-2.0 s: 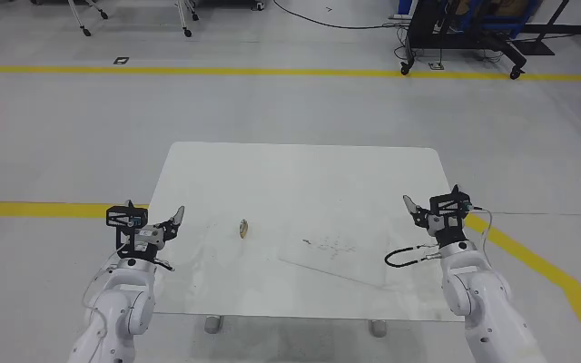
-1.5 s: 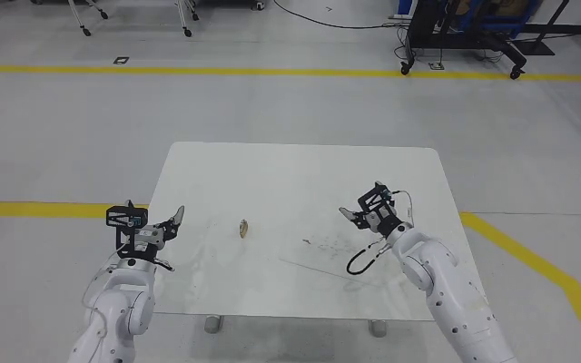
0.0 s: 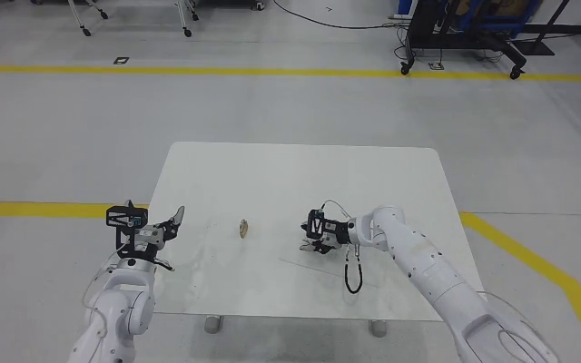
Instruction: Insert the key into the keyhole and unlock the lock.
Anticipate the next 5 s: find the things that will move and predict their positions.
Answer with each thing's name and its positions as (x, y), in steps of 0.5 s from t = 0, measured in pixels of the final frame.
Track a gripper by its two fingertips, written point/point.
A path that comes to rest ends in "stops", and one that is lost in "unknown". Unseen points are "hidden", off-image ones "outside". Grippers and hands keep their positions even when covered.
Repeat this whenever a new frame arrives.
small silver key: (307, 241) hidden hidden hidden hidden hidden hidden hidden hidden (289, 207) (282, 200)
white patterned paper napkin: (336, 246) (334, 244) (330, 242) (330, 240) (332, 238) (334, 237) (334, 243) (330, 271) stops
robot's left gripper: (129, 202)/(188, 209) (129, 202)/(188, 209) (129, 202)/(188, 209) (200, 205)/(244, 240) (242, 209)/(278, 249) (257, 210)/(289, 248) (258, 209)/(290, 246) (239, 189)/(279, 223) (184, 183)/(234, 206) (212, 199)/(251, 225) (260, 201)/(256, 212)
robot's right gripper: (301, 251)/(304, 226) (299, 234)/(299, 234) (294, 233)/(294, 233) (293, 232)/(293, 232) (296, 233)/(296, 232) (298, 230)/(298, 229) (300, 225)/(300, 225) (303, 219)/(303, 218) (304, 196)/(304, 195) (303, 198)/(303, 197) (284, 186)/(284, 186)

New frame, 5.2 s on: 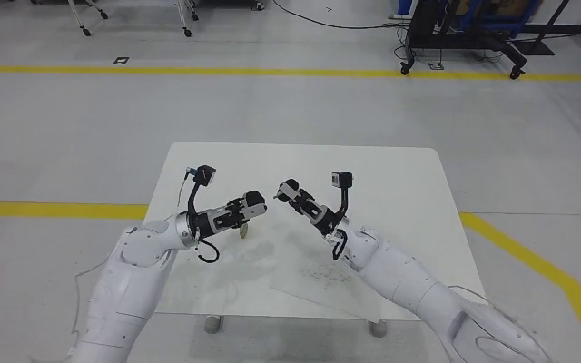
small silver key: (277, 196) (275, 199) (273, 199) (272, 199) (271, 200) (271, 198) (270, 197) (269, 194) (270, 191) (273, 201) (277, 215)
robot's left gripper: (262, 200)/(263, 209) (267, 198)/(272, 202) (269, 199)/(272, 200) (270, 199)/(271, 199) (267, 195)/(268, 195) (267, 197)/(269, 197) (268, 199)/(270, 199) (269, 198)/(269, 197) (266, 195)/(266, 195) (273, 214)/(273, 214) (273, 220)/(273, 220)
robot's right gripper: (280, 184)/(280, 184) (278, 187)/(278, 187) (273, 189)/(273, 189) (272, 188)/(272, 188) (272, 190)/(271, 190) (274, 186)/(274, 186) (270, 185)/(270, 185) (269, 185)/(269, 185) (285, 184)/(275, 184) (287, 204)/(284, 202) (284, 215)/(283, 215)

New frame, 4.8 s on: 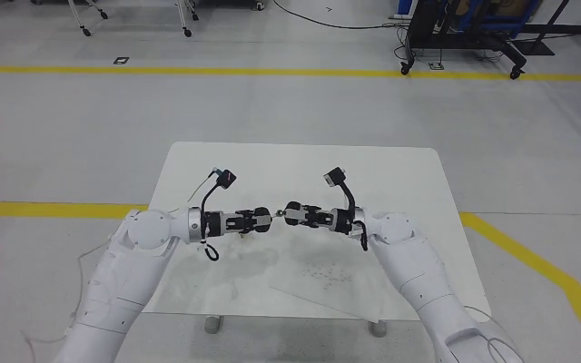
small silver key: (277, 214) (278, 216) (278, 218) (284, 215) (311, 196) stops
robot's left gripper: (272, 219)/(273, 219) (274, 221)/(274, 221) (275, 223)/(275, 223) (272, 218)/(277, 220) (229, 194)/(254, 203) (214, 204)/(255, 224) (235, 218)/(253, 229) (243, 227)/(244, 227) (245, 225)/(246, 225) (235, 218)/(260, 231) (248, 224)/(249, 225)
robot's right gripper: (286, 213)/(285, 212) (282, 214)/(281, 215) (280, 217)/(280, 217) (283, 215)/(283, 215) (316, 196)/(316, 196) stops

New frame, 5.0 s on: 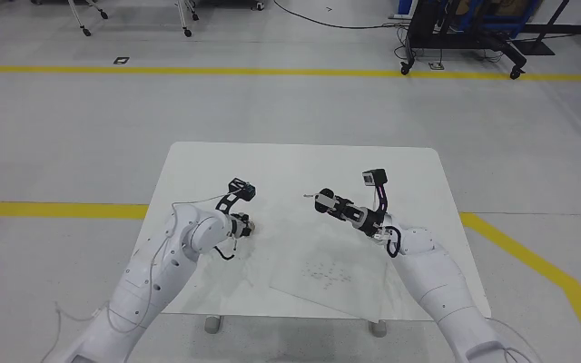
small silver key: (311, 196) (311, 196) (298, 193) (285, 190) (275, 187) (280, 184) (286, 180) (284, 179) (278, 181) stops
brass padlock: (248, 225) (257, 211) (258, 205) (259, 200) (261, 194) (263, 185) (266, 175) (268, 170) stops
robot's left gripper: (248, 224)/(249, 225) (254, 207)/(255, 207) (250, 193)/(250, 193) (272, 205)/(272, 205) (267, 186)/(267, 186) (267, 172)/(267, 172) (270, 168)/(270, 167) (268, 159)/(269, 158) stops
robot's right gripper: (315, 196)/(315, 196) (315, 196)/(315, 196) (299, 192)/(299, 192) (285, 181)/(285, 181) (279, 185)/(279, 185) (283, 181)/(283, 181) (297, 175)/(296, 176) (287, 183)/(287, 183) (281, 181)/(281, 181) stops

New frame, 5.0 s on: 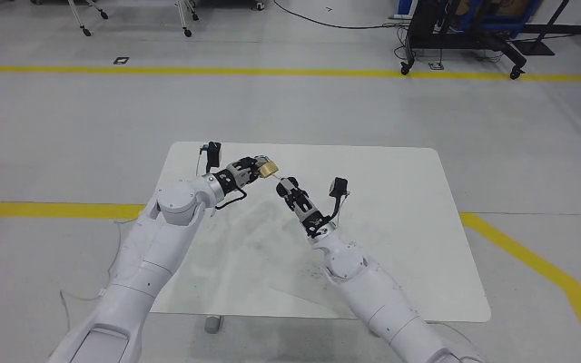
small silver key: (278, 178) (275, 179) (275, 178) (275, 177) (275, 178) (277, 181) (279, 183) (284, 180) (286, 177) (295, 230) (302, 256)
brass padlock: (267, 167) (267, 167) (268, 167) (270, 168) (272, 169) (275, 171) (277, 173) (279, 170) (279, 168) (294, 215) (298, 244)
robot's left gripper: (268, 159)/(268, 159) (268, 159)/(268, 159) (272, 163)/(273, 162) (271, 160)/(271, 160) (277, 161)/(277, 160) (281, 164)/(281, 164) (284, 166)/(284, 165) (280, 161)/(280, 160) (281, 160)/(281, 160) (298, 206)/(299, 206) (298, 238)/(299, 238)
robot's right gripper: (282, 178)/(282, 178) (274, 181)/(274, 181) (275, 179)/(275, 179) (289, 179)/(280, 185) (287, 180)/(274, 191) (283, 181)/(271, 192) (277, 184)/(277, 184) (287, 178)/(286, 179) (316, 163)/(286, 184) (412, 147)/(355, 163) (412, 147)/(355, 163)

